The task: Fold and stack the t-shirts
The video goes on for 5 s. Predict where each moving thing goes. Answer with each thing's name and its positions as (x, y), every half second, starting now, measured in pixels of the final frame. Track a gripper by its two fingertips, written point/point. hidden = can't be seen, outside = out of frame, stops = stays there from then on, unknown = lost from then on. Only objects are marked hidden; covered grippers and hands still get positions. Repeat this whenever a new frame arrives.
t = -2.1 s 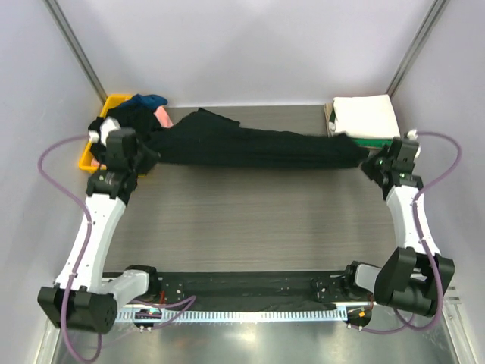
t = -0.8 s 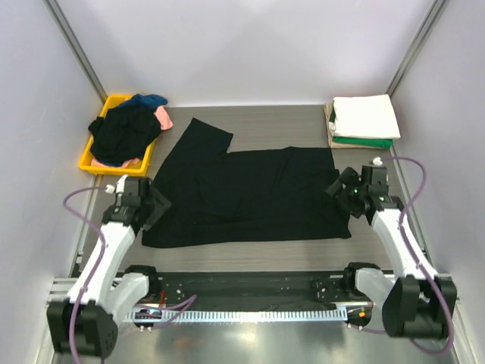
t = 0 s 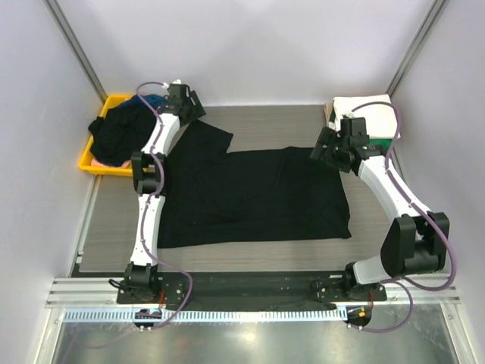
black t-shirt: (244, 191) (244, 191) (244, 191) (244, 191) (244, 192) (244, 192) (247, 198) (247, 209) (247, 209) (247, 209) (247, 202)
robot's left gripper: (191, 120)/(205, 113) (195, 122)/(203, 118) (199, 124)/(200, 124) (199, 124)/(200, 123) (199, 125)/(199, 125) (191, 129)/(191, 129) (177, 154)/(177, 154) (163, 186)/(163, 185) (150, 214)/(165, 203) (173, 222)/(185, 213) (198, 177)/(208, 169)
robot's right gripper: (312, 156)/(332, 165) (315, 161)/(336, 170) (313, 154)/(332, 160) (314, 146)/(330, 151) (319, 147)/(320, 148) (318, 150)/(318, 150) (325, 160)/(325, 160) (332, 174)/(332, 174) (328, 176)/(351, 187) (300, 188)/(320, 194) (266, 227)/(287, 228)

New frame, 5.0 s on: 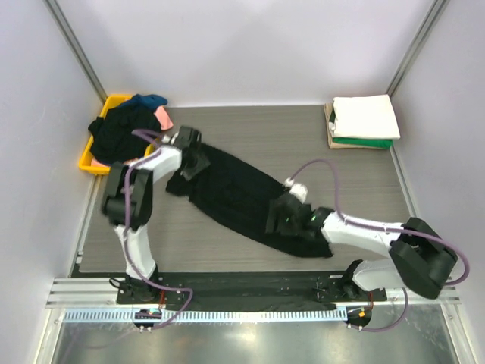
black t-shirt: (247, 202) (236, 212) (236, 211) (236, 210) (241, 194) (244, 186) (244, 185) (244, 185) (244, 185) (245, 187) (244, 179)
robot's left gripper: (198, 176)/(209, 169) (245, 142)/(264, 135) (176, 150)/(200, 141) (188, 225)/(208, 215) (191, 225)/(210, 214) (188, 223)/(206, 213) (193, 239)/(210, 229) (197, 258)/(210, 250) (209, 258)/(219, 252) (215, 256)/(215, 256) (213, 218)/(214, 218)
robot's right gripper: (266, 227)/(287, 229) (235, 248)/(261, 244) (261, 184)/(286, 186) (246, 167)/(268, 167) (240, 147)/(260, 147) (241, 139)/(261, 139) (261, 167)/(285, 170) (274, 252)/(293, 254) (269, 256)/(278, 258) (276, 263)/(276, 263) (273, 214)/(273, 214)

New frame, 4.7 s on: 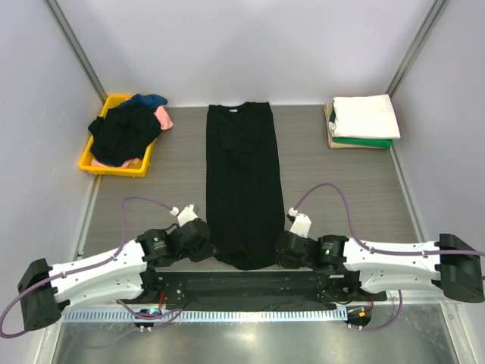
black t-shirt: (245, 187) (244, 175) (244, 163) (243, 152) (243, 152) (243, 152) (243, 152) (243, 152) (246, 183) (244, 194) (242, 190)
robot's left gripper: (216, 250)/(217, 250) (209, 200)/(209, 200) (213, 160)/(214, 160) (209, 137)/(219, 130) (193, 172)/(205, 163) (201, 203)/(214, 194) (207, 196)/(214, 192) (214, 193)/(214, 193) (220, 223)/(221, 223) (209, 230)/(210, 230) (198, 190)/(198, 190)
robot's right gripper: (276, 259)/(276, 259) (276, 195)/(277, 195) (276, 162)/(276, 162) (263, 122)/(281, 127) (278, 167)/(296, 173) (277, 194)/(293, 199) (276, 193)/(284, 196) (279, 198)/(279, 198) (295, 214)/(295, 214) (301, 217)/(301, 217) (288, 180)/(288, 180)

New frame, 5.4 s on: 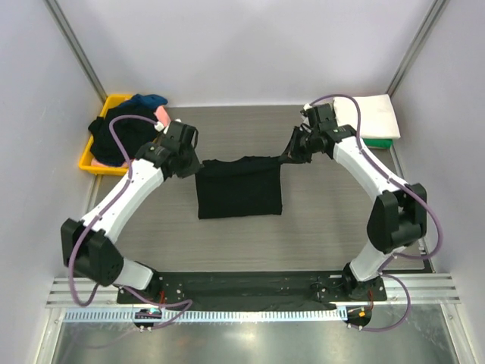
black t-shirt: (239, 187) (238, 177) (238, 173) (238, 173) (229, 180) (247, 170) (293, 143) (321, 124) (335, 112) (350, 104) (357, 99)
robot's left gripper: (197, 170)/(197, 170) (200, 153)/(201, 153) (185, 151)/(204, 140) (175, 201)/(196, 191) (166, 210)/(188, 202) (165, 207)/(187, 200) (164, 207)/(186, 200) (165, 207)/(187, 201) stops
robot's right gripper: (282, 161)/(282, 161) (275, 149)/(275, 149) (273, 144)/(291, 152) (262, 155)/(276, 163) (241, 175)/(243, 176) (268, 160)/(269, 160) (313, 126)/(314, 126) (330, 97)/(331, 96) (341, 95)/(342, 94) (360, 86)/(361, 86) (371, 78)/(372, 78)

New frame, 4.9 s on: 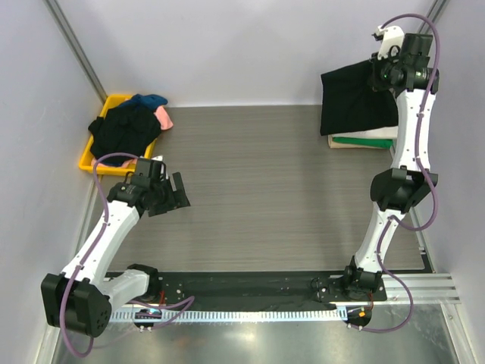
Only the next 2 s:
black t-shirt: (358, 99) (356, 103) (363, 111) stops
robot's left gripper: (168, 210)/(189, 203) (168, 211)/(189, 205) (168, 211)/(189, 204) (166, 208)/(187, 201) (154, 204)/(177, 197)
robot's right gripper: (369, 80)/(371, 80) (372, 84)/(373, 84) (383, 85)/(408, 90) (384, 56)/(413, 70) (273, 213)/(294, 213)

